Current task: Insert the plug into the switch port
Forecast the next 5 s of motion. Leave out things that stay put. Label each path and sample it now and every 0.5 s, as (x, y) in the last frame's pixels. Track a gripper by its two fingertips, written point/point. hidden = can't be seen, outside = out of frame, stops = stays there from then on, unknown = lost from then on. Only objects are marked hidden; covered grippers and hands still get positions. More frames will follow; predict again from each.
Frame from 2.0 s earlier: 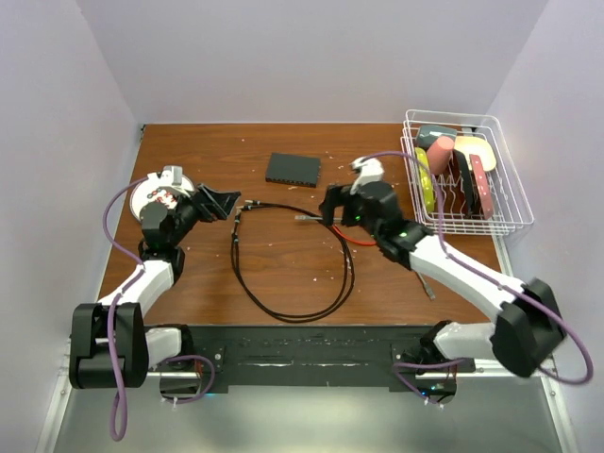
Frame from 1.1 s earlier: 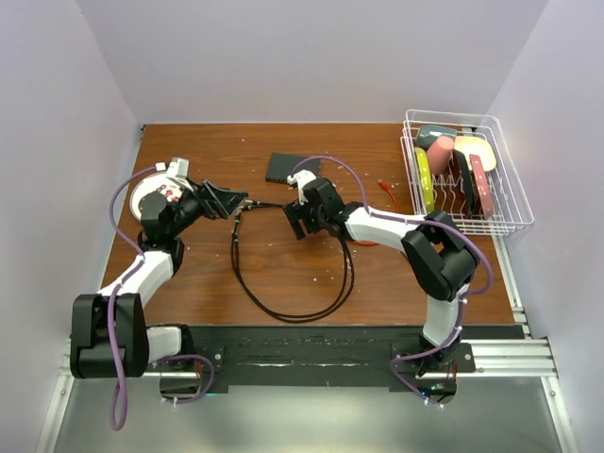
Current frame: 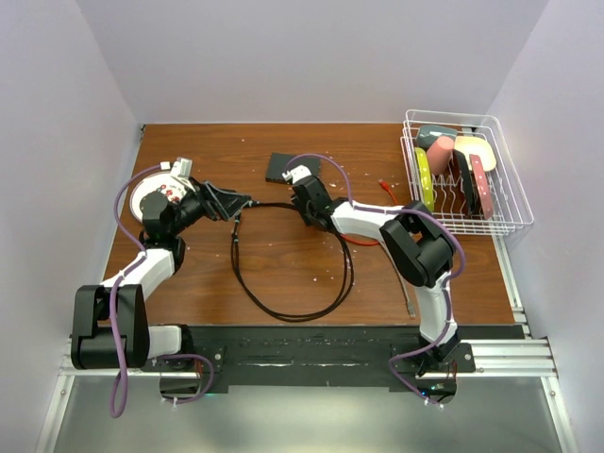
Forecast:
grey network cable with plugs: (367, 250) (354, 256) (336, 254) (320, 267) (319, 266) (319, 266) (318, 266) (317, 266) stops
robot's left gripper: (234, 191)/(249, 196) (234, 191)/(249, 196) (231, 183)/(246, 191) (236, 184)/(247, 191) (256, 188)/(263, 195) (262, 191)/(263, 192) stops
robot's right gripper: (310, 214)/(317, 210) (316, 206)/(316, 206) (298, 186)/(298, 186) (276, 212)/(276, 212) (271, 211)/(271, 211) (269, 214)/(269, 214) (264, 221)/(273, 209) (267, 213)/(276, 204) (262, 207)/(269, 200) (265, 204)/(271, 199) (266, 202)/(266, 202)

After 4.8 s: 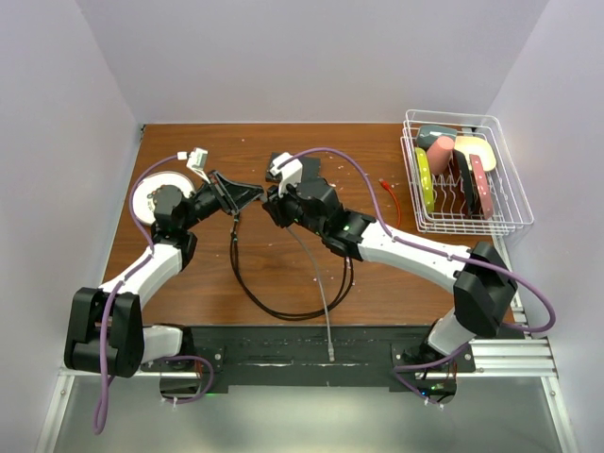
grey network cable with plugs: (314, 266) (311, 271) (308, 275) (305, 280) (310, 295) (315, 309) (319, 308) (322, 299) (325, 291) stops
robot's left gripper: (261, 188)/(262, 188) (245, 179)/(260, 185) (239, 179)/(256, 181) (232, 177)/(251, 180) (230, 176)/(249, 179) (230, 176)/(249, 179) (230, 176)/(249, 181) (242, 186)/(255, 208) (262, 220)/(263, 239) (263, 224)/(262, 242) (267, 233)/(266, 237)
robot's right gripper: (265, 204)/(268, 201) (270, 198)/(270, 198) (272, 202)/(272, 202) (259, 230)/(259, 230) (257, 251)/(257, 251) (265, 277)/(264, 277) (262, 266)/(262, 266) (270, 245)/(270, 245) (274, 250)/(274, 249) (271, 249)/(271, 249) (265, 248)/(265, 248)

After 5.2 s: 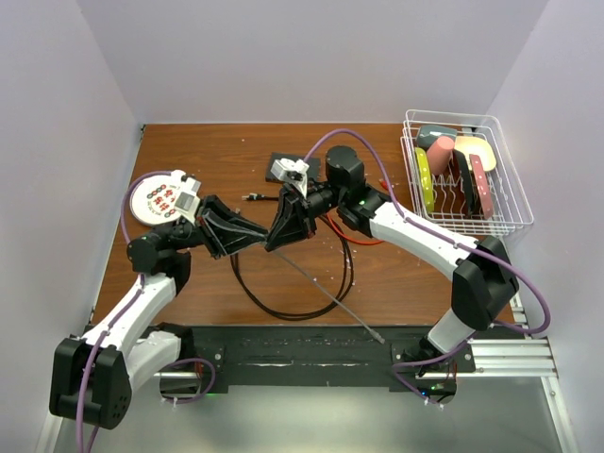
grey network cable with plugs: (322, 288) (313, 288) (299, 267) (290, 227) (287, 230) (286, 234) (298, 236) (308, 243) stops
robot's left gripper: (267, 231)/(266, 236) (267, 232)/(267, 234) (257, 206)/(258, 209) (235, 176)/(237, 176) (236, 175)/(238, 176) (237, 174)/(238, 175) (229, 171)/(246, 181) (250, 191)/(257, 208) (258, 196)/(261, 207) (261, 201)/(261, 202) (257, 190)/(257, 191)
robot's right gripper: (265, 247)/(264, 247) (263, 245)/(263, 244) (257, 229)/(256, 207) (248, 212)/(266, 182) (238, 208)/(257, 183) (238, 186)/(238, 186) (253, 181)/(253, 181) (264, 206)/(264, 206) (266, 211)/(266, 211) (265, 210)/(265, 210) (264, 203)/(271, 173)

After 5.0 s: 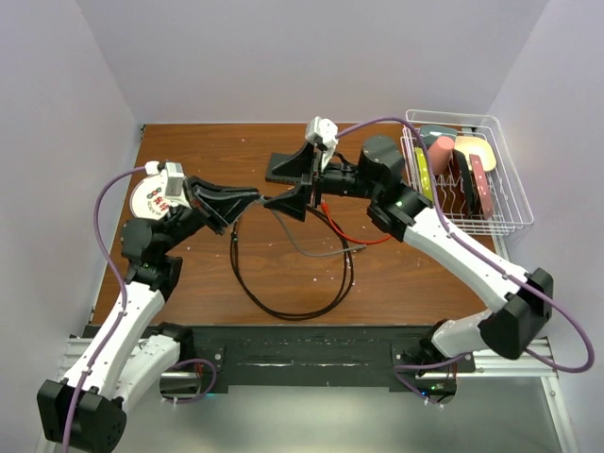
grey network cable with plugs: (306, 243) (296, 239) (295, 239) (296, 239) (306, 237) (322, 234) (338, 231) (345, 229) (345, 229) (341, 226) (339, 226)
black network switch: (293, 169) (293, 169) (293, 169) (293, 169) (293, 169) (293, 169) (293, 169) (291, 170) (288, 173) (281, 180) (277, 193)
black looped cable: (292, 259) (292, 259) (292, 259) (292, 259) (292, 259) (292, 259) (292, 259) (292, 259) (292, 259) (292, 262) (294, 274)
robot's left gripper: (257, 190)/(257, 191) (242, 178)/(243, 179) (244, 179)/(245, 179) (245, 179)/(246, 179) (245, 179)/(246, 179) (239, 176)/(256, 177) (244, 167)/(267, 166) (259, 159)/(280, 158) (261, 168)/(280, 167) (255, 189)/(273, 187) (254, 210)/(270, 209)
robot's right gripper: (264, 203)/(271, 173) (247, 198)/(266, 174) (248, 197)/(261, 181) (246, 197)/(257, 184) (251, 191)/(252, 190) (264, 180)/(265, 180) (302, 162)/(302, 161) (326, 165)/(327, 165) (316, 164)/(316, 164) (302, 165)/(303, 165) (292, 173)/(292, 173)

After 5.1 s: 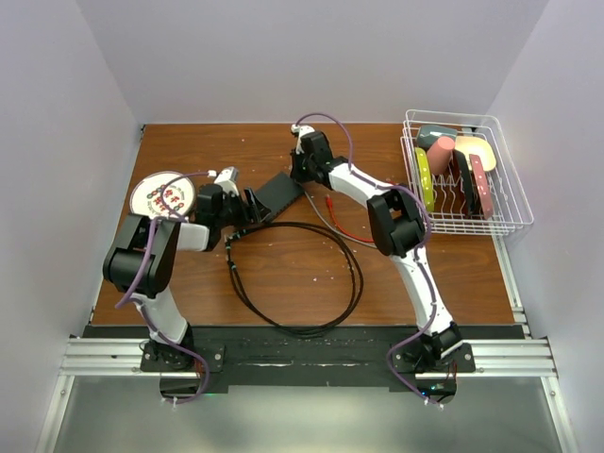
grey network cable with plugs: (339, 226) (344, 230) (344, 241) (343, 254) (343, 254) (342, 252) (346, 251) (350, 250) (351, 248) (348, 246) (346, 246)
robot's left gripper: (252, 211)/(269, 209) (240, 193)/(261, 191) (239, 192)/(257, 190) (243, 192)/(260, 191) (246, 190)/(261, 189) stops
robot's right gripper: (293, 176)/(293, 176) (303, 167)/(303, 167) (291, 197)/(292, 196) (288, 217)/(288, 217) (287, 223)/(288, 222) (289, 215)/(289, 215) (294, 215)/(295, 215) (301, 206)/(302, 205) (299, 208)/(300, 207) (296, 205)/(296, 205) (286, 215)/(287, 214)

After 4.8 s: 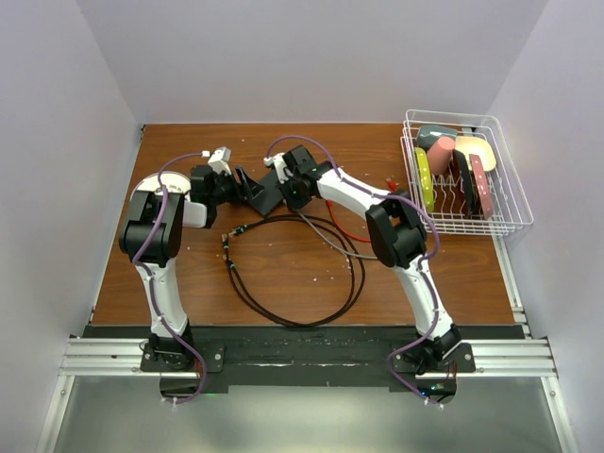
robot's right gripper: (292, 209)/(292, 208) (286, 215)/(286, 215) (285, 215)/(285, 214) (284, 215)/(284, 215) (283, 214)/(284, 214) (281, 213)/(282, 213) (282, 213)/(282, 212) (281, 212)/(282, 212) (280, 211)/(280, 211) stops

